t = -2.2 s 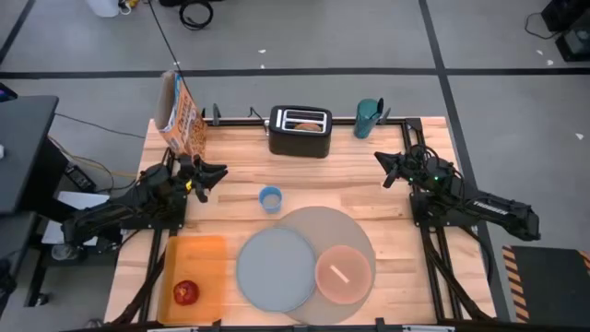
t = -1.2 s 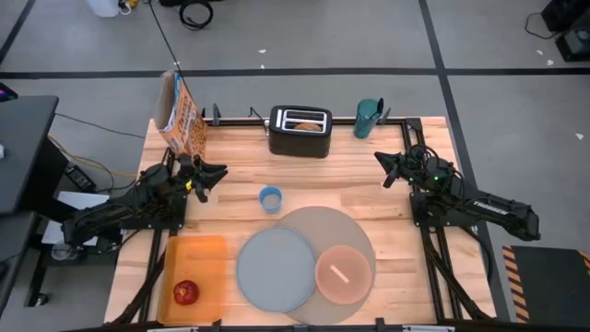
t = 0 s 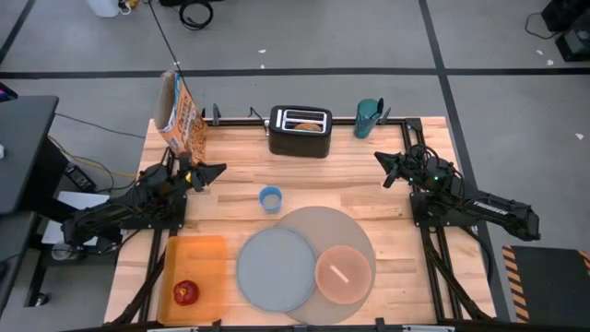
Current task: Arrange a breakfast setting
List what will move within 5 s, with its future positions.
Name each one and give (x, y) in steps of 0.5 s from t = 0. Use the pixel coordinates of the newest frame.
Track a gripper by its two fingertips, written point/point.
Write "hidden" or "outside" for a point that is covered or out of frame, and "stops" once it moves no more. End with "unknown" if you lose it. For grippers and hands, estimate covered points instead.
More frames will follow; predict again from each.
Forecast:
robot's left gripper: (227, 166)/(226, 167) (218, 150)/(217, 149) (210, 142)/(209, 141) (209, 141)/(208, 140) (205, 139)/(202, 140) (190, 138)/(186, 140) (172, 139)/(174, 142) (166, 152)/(176, 154) (164, 166)/(172, 166) (179, 166)/(189, 166) (173, 157)/(189, 158)
robot's right gripper: (375, 152)/(375, 152) (375, 152)/(375, 151) (376, 148)/(376, 148) (376, 150)/(376, 150) (391, 132)/(391, 132) stops

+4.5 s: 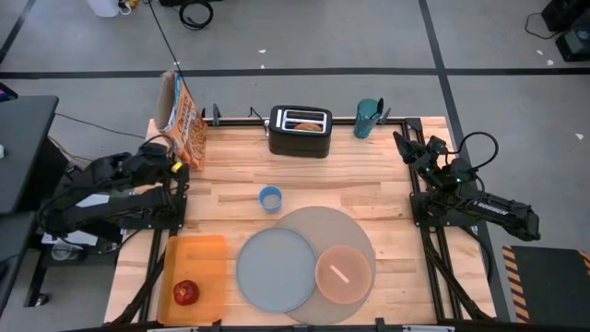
orange Cheerios cereal bag: (183, 123) (183, 123) (183, 123) (183, 122) (182, 121) (182, 120) (182, 120) (199, 119) (227, 119) (254, 118) (279, 152)
robot's left gripper: (179, 166)/(189, 166) (173, 157)/(189, 158) (172, 152)/(189, 152) (172, 145)/(189, 143) (170, 147)/(186, 143) (179, 155)/(193, 152) (180, 154)/(190, 152) (186, 152)/(188, 152) (195, 145)/(195, 145) (223, 142)/(223, 142) (265, 167)/(265, 167)
robot's right gripper: (394, 132)/(393, 131) (394, 132)/(393, 131) (394, 132)/(393, 131) (393, 133)/(393, 133) (393, 133)/(393, 133) (393, 134)/(393, 134) (392, 134)/(392, 134) (392, 134)/(392, 134) (390, 138)/(390, 138) (383, 142)/(383, 142) (376, 138)/(376, 138)

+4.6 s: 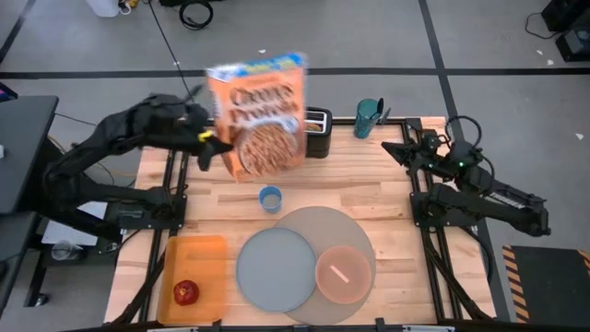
orange Cheerios cereal bag: (260, 118) (284, 160) (308, 203) (316, 227) (315, 238) (317, 240) stops
robot's left gripper: (234, 148)/(234, 148) (272, 173)/(272, 173) (278, 207)/(278, 207) (272, 227)/(272, 228) (270, 228)/(270, 229) (271, 232)/(271, 232) (273, 238)/(273, 238) (274, 237)/(274, 237) (273, 236)/(274, 238) (273, 228)/(274, 245) (276, 212)/(278, 227)
robot's right gripper: (380, 143)/(380, 143) (381, 135)/(381, 135) (403, 142)/(404, 141) (398, 160)/(398, 156) (375, 168)/(373, 163) (362, 206)/(360, 200) (351, 225)/(349, 217) (339, 228)/(338, 224) (339, 228)/(339, 228) stops

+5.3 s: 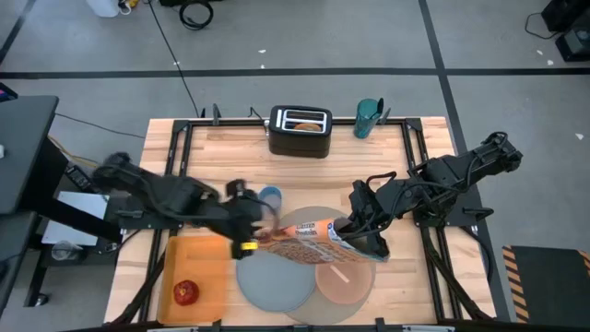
orange Cheerios cereal bag: (319, 242) (311, 237) (304, 232) (298, 227) (301, 225) (303, 223) (301, 228) (304, 233) (310, 237) stops
robot's left gripper: (260, 213)/(262, 226) (232, 234)/(230, 245) (242, 226)/(240, 242) (252, 207)/(250, 225) (256, 195)/(254, 213) (256, 200)/(250, 218) (255, 196)/(254, 214) (243, 199)/(240, 217) (237, 195)/(232, 214) (252, 215)/(242, 235) (250, 217)/(242, 238)
robot's right gripper: (340, 232)/(340, 231) (333, 228)/(332, 228) (324, 220)/(324, 220) (324, 220)/(324, 220) (332, 216)/(332, 215) (334, 219)/(334, 219) (335, 222)/(335, 222) (337, 227)/(337, 227) stops

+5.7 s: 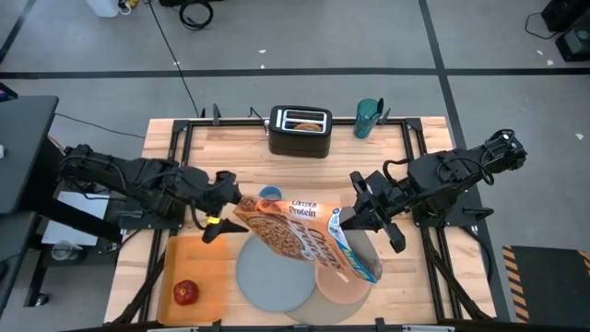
orange Cheerios cereal bag: (309, 235) (308, 234) (308, 233) (306, 233) (301, 233) (296, 238) (302, 243) (309, 249) (313, 249) stops
robot's left gripper: (253, 210)/(248, 231) (261, 205)/(257, 225) (267, 207)/(260, 225) (267, 209)/(262, 223) (265, 212)/(261, 222) (258, 211)/(256, 222) (265, 217)/(263, 228) (278, 222)/(279, 234) (282, 222)/(284, 234) stops
robot's right gripper: (336, 226)/(336, 226) (337, 228)/(337, 228) (337, 227)/(337, 227) (336, 226)/(336, 225) (339, 224)/(338, 221) (363, 230)/(361, 225) (386, 214)/(385, 209) (389, 201)/(388, 196) (398, 203)/(396, 198) (402, 201)/(400, 195) (402, 200)/(400, 194)

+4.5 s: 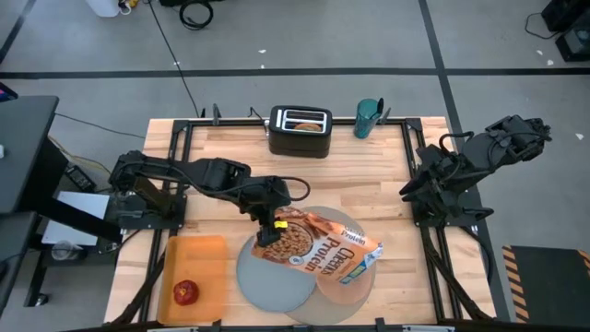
robot's right gripper: (402, 201)/(400, 195) (402, 200)/(400, 194) (402, 200)/(400, 194) (401, 200)/(399, 195) (402, 208)/(400, 203) (400, 209)/(398, 204) (400, 209)/(397, 204) (400, 209)/(397, 204) (400, 209)/(397, 204) (401, 211)/(399, 205) (404, 228)/(403, 223)

